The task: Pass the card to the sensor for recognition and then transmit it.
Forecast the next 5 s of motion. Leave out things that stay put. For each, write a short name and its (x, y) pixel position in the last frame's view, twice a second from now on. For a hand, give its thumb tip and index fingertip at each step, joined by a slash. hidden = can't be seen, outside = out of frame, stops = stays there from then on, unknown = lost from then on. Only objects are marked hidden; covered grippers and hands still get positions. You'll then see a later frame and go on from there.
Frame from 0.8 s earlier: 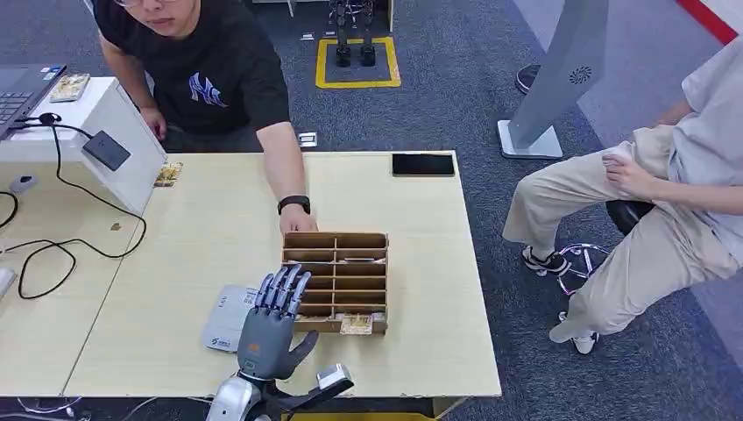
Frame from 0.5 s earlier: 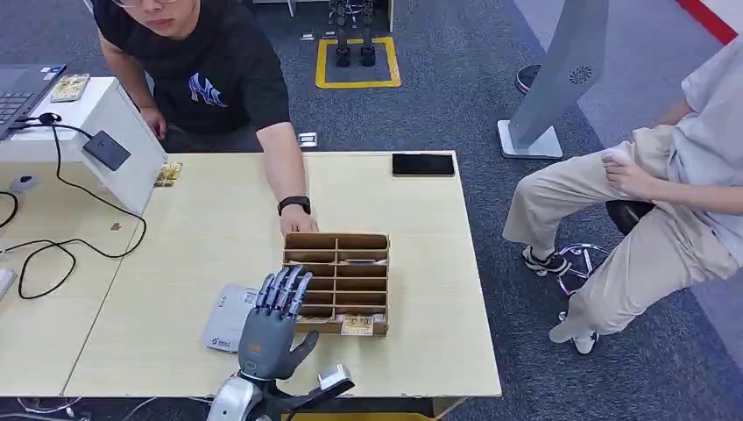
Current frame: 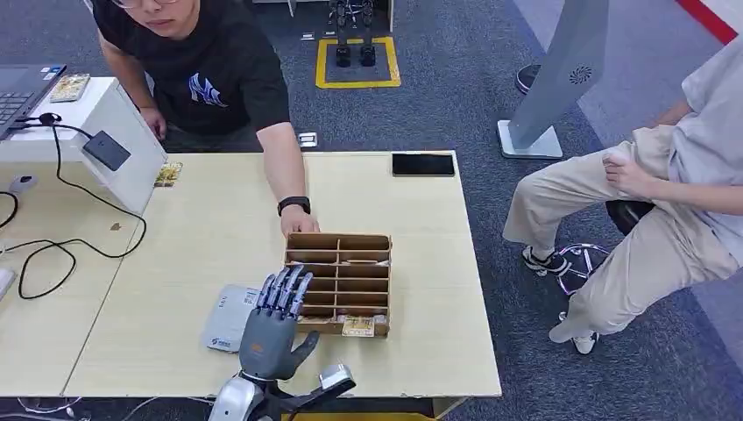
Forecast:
yellow card: hidden (309, 323) (311, 323) (313, 322) (312, 319) (298, 304) (254, 253) (224, 196) (247, 137) (247, 148) hidden
white handheld controller: (620, 160) (619, 160) (626, 159) (633, 157) (668, 133) (718, 84) (667, 60) (616, 46) (573, 70) (567, 92) (590, 98)
robot hand: (317, 333)/(311, 274) (318, 324)/(323, 311) (321, 325)/(326, 313) (324, 325)/(330, 316) (319, 323)/(324, 314) (294, 307)/(297, 296) (240, 258)/(244, 245) (205, 202)/(210, 188) (243, 137)/(241, 123) (250, 154)/(242, 136) (255, 186)/(219, 139)
left person's right-side hand with watch: (286, 237)/(293, 244) (286, 237)/(293, 244) (279, 234)/(286, 242) (273, 231)/(279, 239) (269, 222)/(274, 229) (266, 206)/(273, 213) (259, 203)/(272, 214) (247, 183)/(263, 198) (224, 119)/(233, 140) (249, 147)/(242, 164) (225, 160)/(217, 179)
right person's near hand: (605, 157)/(604, 163) (604, 158)/(602, 164) (611, 155)/(610, 161) (619, 153)/(617, 159) (657, 127)/(649, 135) (713, 74)/(695, 85) (661, 50)/(648, 60) (609, 37)/(600, 46) (561, 64)/(557, 72) (558, 86)/(552, 95) (598, 82)/(573, 93)

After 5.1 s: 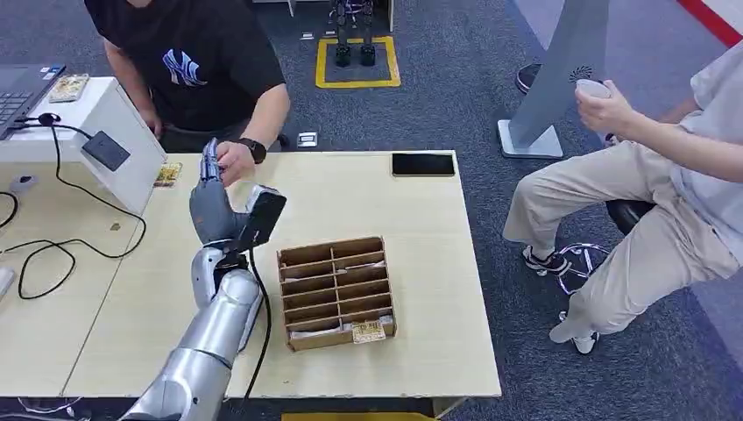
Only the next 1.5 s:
brown cardboard divider box: (337, 293) (337, 293) (337, 293) (320, 276)
yellow card: (368, 333) (368, 333) (368, 333) (339, 317)
white handheld controller: (594, 99) (625, 114) (680, 120) (729, 107)
robot hand: (255, 192)/(215, 140) (276, 201)/(210, 160) (301, 216)/(240, 177) (308, 240)/(247, 207)
left person's right-side hand with watch: (221, 163)/(212, 181) (167, 178)/(168, 192) (276, 242)/(286, 259) (269, 233)/(276, 236)
right person's near hand: (606, 81)/(577, 93) (635, 99)/(607, 107) (692, 105)/(662, 115) (719, 97)/(706, 112)

